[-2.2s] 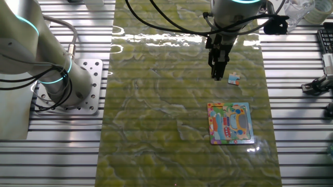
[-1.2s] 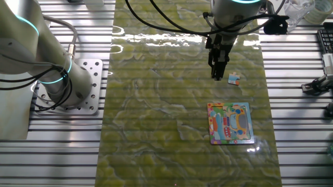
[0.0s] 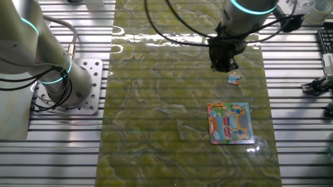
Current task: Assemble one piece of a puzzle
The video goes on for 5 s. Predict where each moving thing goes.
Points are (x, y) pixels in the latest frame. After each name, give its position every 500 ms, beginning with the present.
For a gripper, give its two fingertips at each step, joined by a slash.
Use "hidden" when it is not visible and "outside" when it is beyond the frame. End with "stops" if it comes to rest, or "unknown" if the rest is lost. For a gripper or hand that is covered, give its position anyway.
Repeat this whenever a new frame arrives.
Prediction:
gripper: (212, 65)/(216, 73) (218, 66)/(218, 66) (233, 58)/(233, 58) (237, 64)/(237, 64) (236, 66)/(236, 66) (235, 66)/(235, 66) (227, 72)/(231, 76) (226, 72)/(234, 78) (231, 76)/(240, 81) (233, 73)/(242, 79) (233, 73)/(242, 78)

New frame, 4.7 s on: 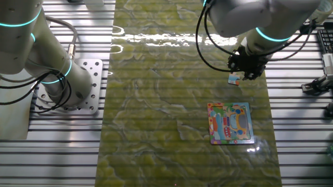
gripper: (233, 72)/(243, 78) (233, 74)/(243, 79) (232, 75)/(242, 80) (230, 76)/(240, 80) (229, 76)/(241, 81) (229, 76)/(240, 81) (229, 76)/(241, 81) (229, 76)/(241, 81) (229, 76)/(241, 81) (227, 78)/(240, 83) (225, 79)/(240, 84)

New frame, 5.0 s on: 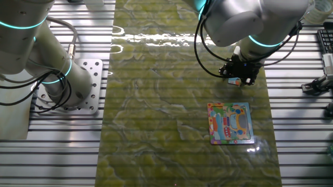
blue and orange puzzle piece: (234, 79) (234, 79) (234, 79) (234, 78) (234, 78) (234, 78) (232, 77) (229, 81) (229, 89) (225, 96) (225, 102)
gripper: (225, 79)/(240, 84) (225, 78)/(239, 84) (225, 78)/(240, 84) (227, 79)/(238, 83) (228, 79)/(237, 83) (228, 79)/(237, 82) (226, 78)/(235, 81) (222, 82)/(231, 86) (222, 90)/(232, 94) (219, 97)/(227, 103) (219, 107)/(226, 115)

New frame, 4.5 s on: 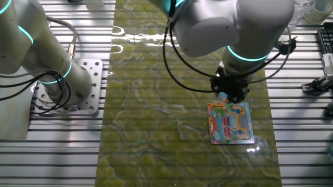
blue and orange puzzle piece: (225, 96) (225, 102) (225, 108) (224, 112) (223, 110) (219, 111) stops
gripper: (219, 97)/(227, 103) (219, 107)/(226, 115) (219, 109)/(223, 119) (220, 106)/(222, 115) (218, 105)/(221, 115) (217, 106)/(217, 116) (214, 106)/(215, 115) stops

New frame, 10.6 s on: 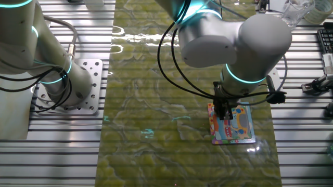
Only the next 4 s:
gripper: (217, 113)/(217, 113) (216, 108)/(216, 108) (214, 94)/(214, 94) (214, 87)/(214, 87) stops

